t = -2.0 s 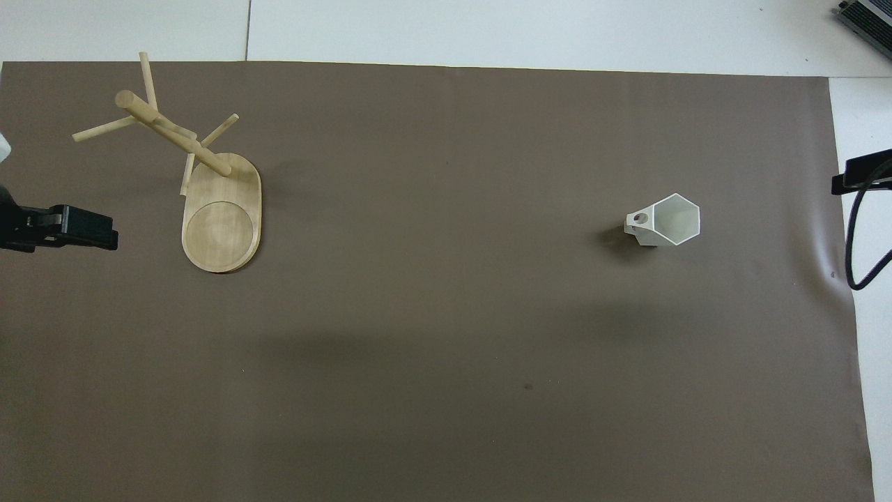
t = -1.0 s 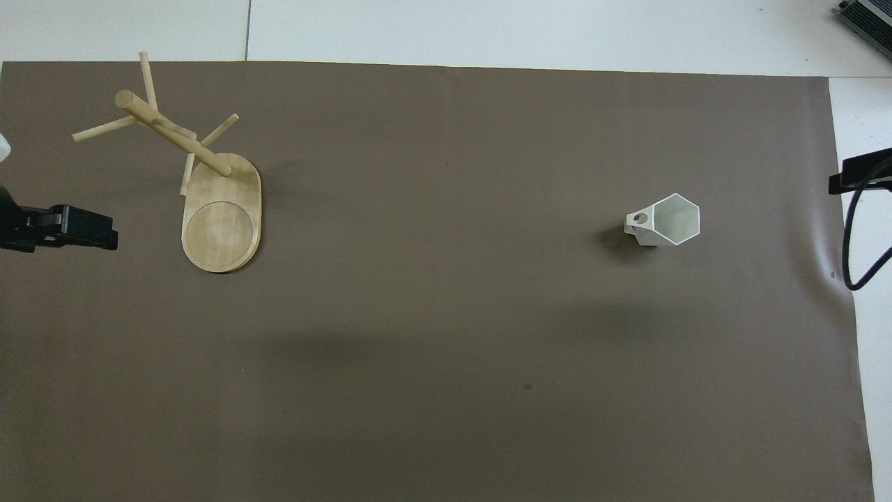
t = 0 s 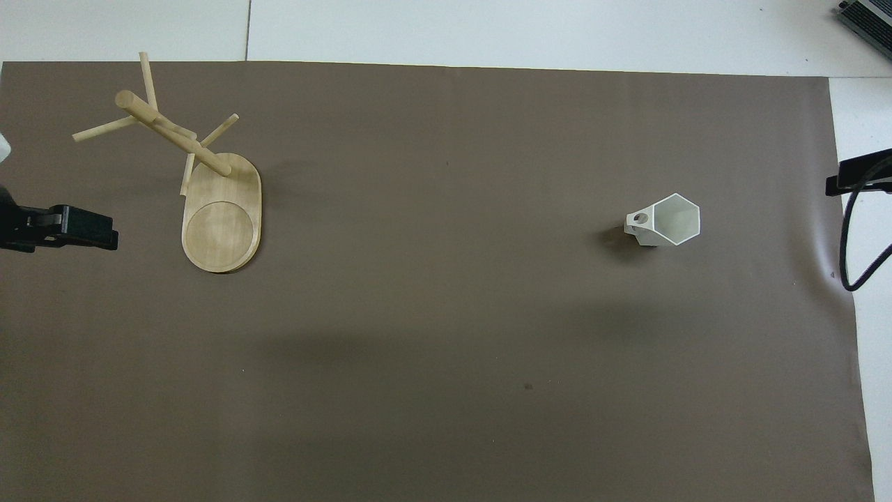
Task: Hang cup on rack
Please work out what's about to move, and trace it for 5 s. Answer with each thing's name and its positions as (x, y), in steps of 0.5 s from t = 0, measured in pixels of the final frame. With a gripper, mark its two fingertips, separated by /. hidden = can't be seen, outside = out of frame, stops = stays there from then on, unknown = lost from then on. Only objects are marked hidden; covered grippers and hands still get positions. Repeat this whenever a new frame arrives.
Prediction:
robot's left gripper: (105, 240)/(25, 242) (105, 240)/(25, 242) (105, 240)/(25, 242) (105, 240)/(25, 243) (105, 242)/(25, 245) (101, 250)/(22, 254) (104, 255)/(26, 260) (106, 253)/(29, 258) stops
robot's right gripper: outside/(834, 187) (891, 192)/(818, 184) (788, 182)/(726, 180) (748, 188)/(692, 186) (738, 203)/(685, 201) (728, 219)/(676, 217) (723, 228)/(672, 220) (723, 232)/(673, 218) (703, 231)/(671, 223) (688, 228)/(676, 225) (683, 226)/(681, 225)

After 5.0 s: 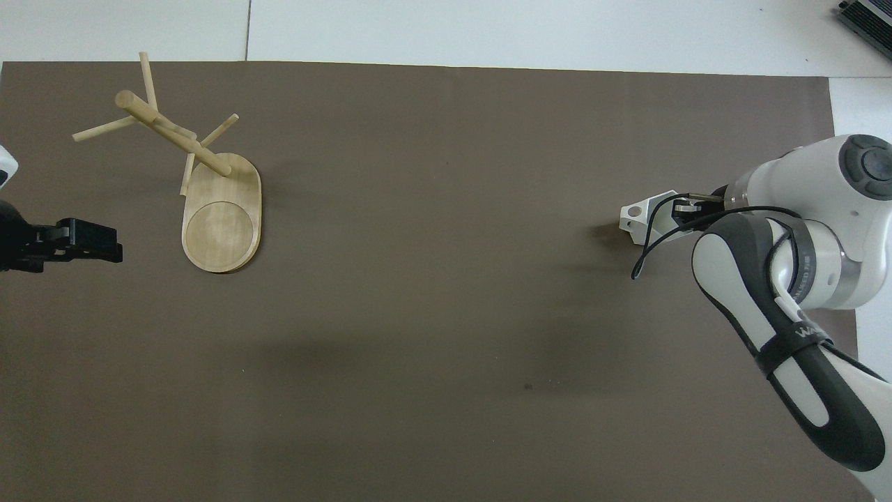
white hexagonal cup: (658, 218) (653, 205) (577, 201) (476, 199) (406, 199) (354, 217) (308, 226) (294, 230) stops
robot's left gripper: (109, 253)/(32, 263) (110, 259)/(33, 272) (146, 278)/(82, 322) (180, 281)/(143, 351) (206, 234)/(200, 310) (221, 194)/(227, 266) (255, 195)/(260, 267) (270, 201)/(274, 272) (273, 206)/(276, 275) (276, 212)/(279, 266) (276, 212)/(279, 266)
robot's right gripper: (683, 226)/(681, 225) (681, 213)/(679, 212) (618, 200)/(616, 199) (505, 216)/(503, 216) (443, 204)/(441, 204) (389, 227)/(388, 227) (347, 236)/(345, 235) (336, 241)/(334, 240) (336, 241)/(334, 241) (334, 243)/(332, 242) (342, 245)/(324, 240)

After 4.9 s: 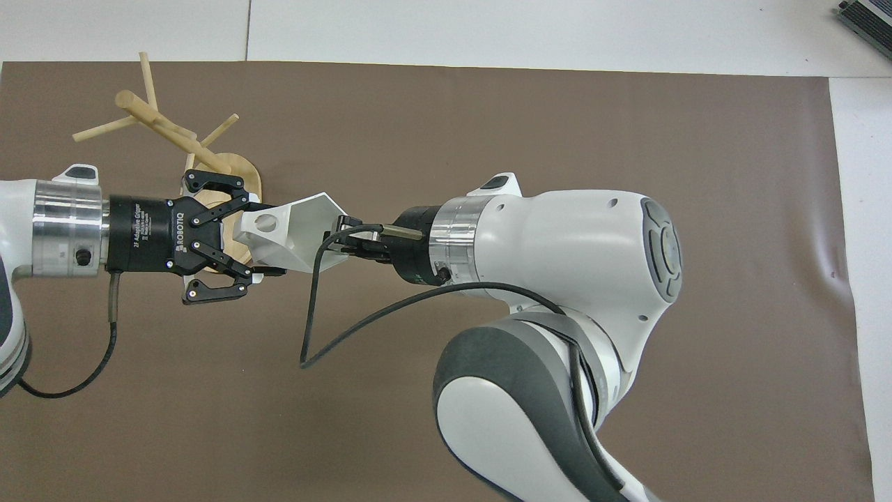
white hexagonal cup: (293, 233) (288, 237) (281, 251) (263, 236) (248, 197) (246, 176) (238, 163) (231, 154) (226, 149) (220, 147) (216, 144)
robot's left gripper: (276, 212)/(279, 266) (271, 216)/(273, 269) (260, 227)/(260, 279) (235, 225)/(244, 271) (216, 201)/(241, 237) (214, 186)/(246, 213) (207, 175)/(242, 197) (204, 172)/(240, 191) (200, 170)/(237, 187) (195, 169)/(233, 183) (191, 167)/(229, 181)
robot's right gripper: (339, 244)/(327, 240) (362, 247)/(316, 234) (382, 244)/(323, 230) (417, 219)/(361, 203) (517, 182)/(461, 175) (661, 164)/(605, 180) (759, 169)/(703, 180) (817, 166)/(752, 182) (843, 166)/(773, 184) (850, 165)/(779, 184) (852, 164)/(780, 181)

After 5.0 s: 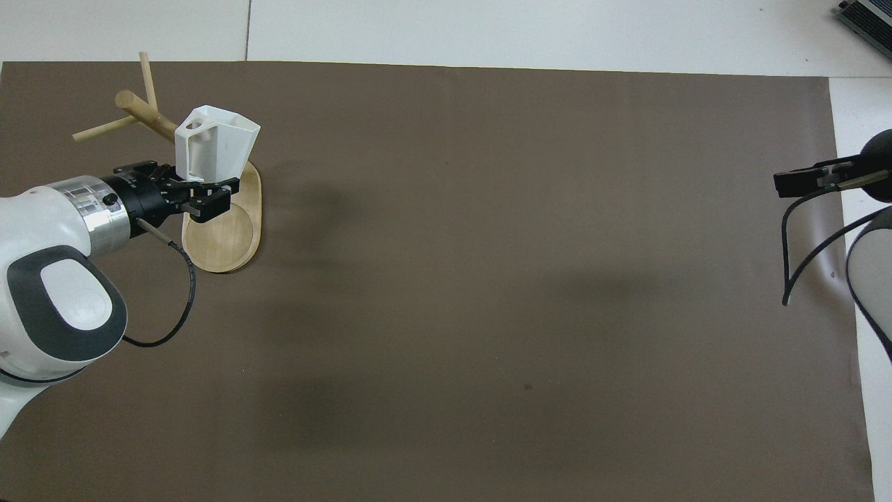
robot's left gripper: (191, 167)/(229, 181) (184, 163)/(223, 176) (179, 165)/(218, 177) (170, 163)/(214, 177) (155, 164)/(208, 181) (111, 165)/(165, 192) (87, 158)/(139, 201) (85, 168)/(106, 236) (113, 196)/(83, 259) (89, 207)/(30, 257) (69, 224)/outside
robot's right gripper: (852, 164)/(781, 181) (854, 171)/(782, 184) (853, 182)/(781, 189) (855, 203)/(782, 204) (839, 212)/(766, 213) (837, 223)/(764, 215) stops

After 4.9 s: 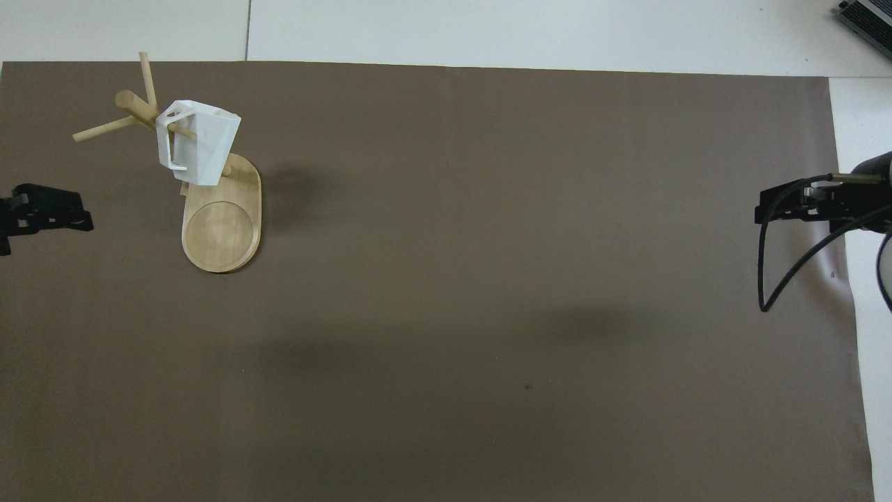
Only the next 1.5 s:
robot's left gripper: (78, 221)/outside (79, 247)/outside (83, 246)/(0, 247) (85, 244)/(4, 245)

